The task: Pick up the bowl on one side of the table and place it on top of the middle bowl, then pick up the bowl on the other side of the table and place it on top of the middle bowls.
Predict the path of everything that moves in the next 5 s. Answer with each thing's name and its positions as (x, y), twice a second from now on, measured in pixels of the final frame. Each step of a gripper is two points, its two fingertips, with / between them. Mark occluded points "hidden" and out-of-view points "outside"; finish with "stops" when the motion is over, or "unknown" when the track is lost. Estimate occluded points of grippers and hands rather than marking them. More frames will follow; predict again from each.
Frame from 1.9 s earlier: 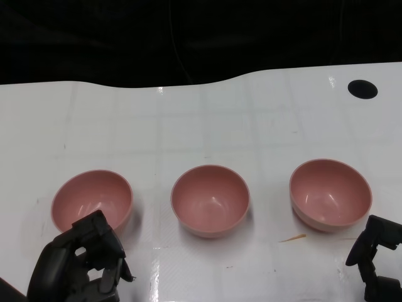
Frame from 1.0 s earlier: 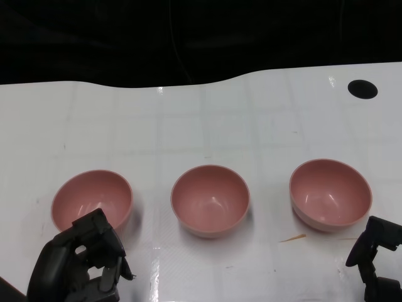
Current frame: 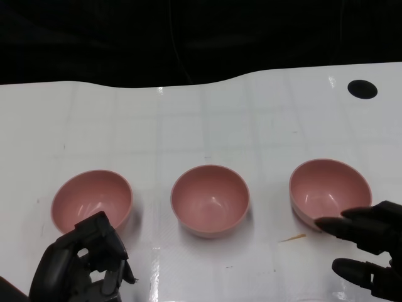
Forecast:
right gripper: (332, 265)/(315, 222) (331, 268)/(301, 196) (319, 263)/(286, 192) (322, 259)/(289, 191) (335, 259)/(304, 194) (336, 258)/(307, 197) (330, 256)/(302, 200) (323, 251)/(298, 199) (320, 256)/(300, 206) (319, 249)/(303, 207) (317, 235)/(306, 209)

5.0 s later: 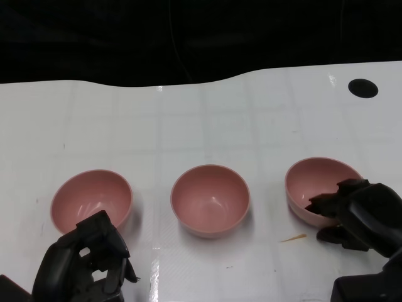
pink bowl: (326, 193) (322, 186) (303, 174) (274, 169) (247, 159) (228, 153) (214, 161) (202, 177) (197, 190) (200, 193) (208, 182)
left gripper: (123, 264)/(136, 282) (124, 264)/(137, 282) (126, 265)/(139, 282) (128, 266)/(141, 283) (131, 268)/(144, 286) (132, 266)/(146, 283) stops
right gripper: (317, 235)/(306, 209) (310, 227)/(309, 202) (297, 217)/(294, 194) (277, 216)/(271, 193) (256, 208)/(247, 189) (240, 203)/(230, 185) (230, 210)/(218, 193) (223, 223)/(210, 208) (221, 234)/(206, 221) (224, 238)/(209, 224) (229, 226)/(213, 211)

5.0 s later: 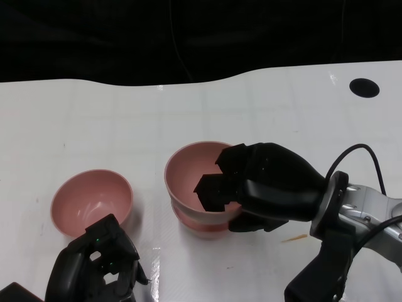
pink bowl: (208, 182) (218, 181) (216, 189) (213, 193) (209, 187) (209, 187) (206, 190) (206, 201) (203, 204) stops
pink bowl: (210, 201) (210, 201) (210, 201) (210, 201) (209, 198) (208, 195) (208, 195) (207, 201) (204, 204) stops
right gripper: (229, 226)/(213, 211) (236, 224)/(219, 205) (234, 231)/(217, 213) (231, 235)/(214, 217) (229, 228)/(211, 211) (229, 228)/(211, 212) (227, 228)/(206, 210) (222, 235)/(189, 204) (221, 237)/(186, 205) (222, 236)/(187, 203) (226, 239)/(184, 192)

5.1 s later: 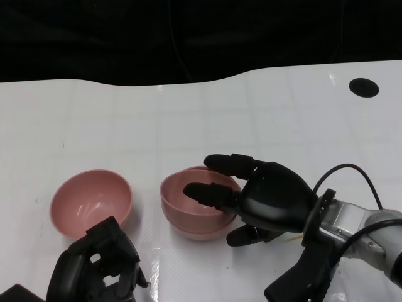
left gripper: (134, 269)/(147, 287) (134, 269)/(146, 286) (133, 268)/(146, 285) (133, 267)/(145, 285) (132, 267)/(144, 284) (121, 257)/(134, 275) (110, 248)/(123, 266) (105, 244)/(117, 252) (107, 248)/(116, 230) (110, 253)/(116, 209) (112, 257)/(117, 199)
right gripper: (227, 240)/(183, 190) (231, 246)/(183, 193) (233, 238)/(192, 183) (235, 231)/(201, 173) (237, 223)/(210, 163) (278, 235)/(257, 191) (319, 246)/(305, 218) (342, 255)/(331, 237) (337, 259)/(326, 243) (333, 262)/(320, 248) (329, 265)/(315, 252)

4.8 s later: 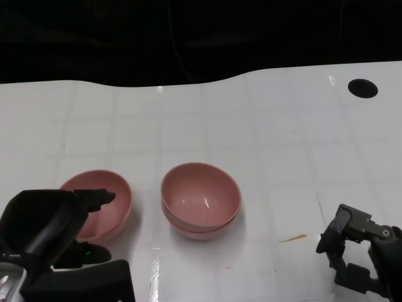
pink bowl: (92, 205) (92, 205) (92, 205) (89, 201) (95, 200) (101, 199) (106, 193) (107, 180) (111, 173) (122, 157) (148, 147)
left gripper: (111, 255)/(116, 196) (114, 259)/(118, 204) (116, 262)/(121, 211) (114, 264)/(116, 216) (113, 255)/(111, 208) (113, 245)/(107, 200) (113, 235)/(106, 189) (110, 223)/(108, 174) (107, 218)/(114, 163) (112, 202)/(129, 145) (126, 190)/(161, 139)
right gripper: (330, 265)/(317, 252) (327, 265)/(313, 253) (323, 264)/(309, 255) (321, 266)/(306, 257) (320, 266)/(305, 258) (320, 265)/(305, 259) (318, 265)/(303, 261) (316, 266)/(301, 264) (315, 269)/(301, 266) stops

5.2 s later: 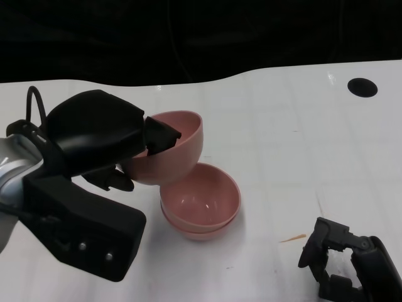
pink bowl: (161, 148) (194, 178) (201, 180) (208, 182) (208, 185) (202, 189) (199, 192) (207, 192) stops
left gripper: (133, 188)/(176, 142) (158, 211)/(198, 186) (165, 214)/(203, 192) (173, 217)/(209, 199) (173, 220)/(208, 204) (168, 223)/(203, 209) (167, 227)/(201, 211) (181, 234)/(211, 206) (191, 247)/(219, 191) (202, 237)/(220, 161) (155, 214)/(180, 151)

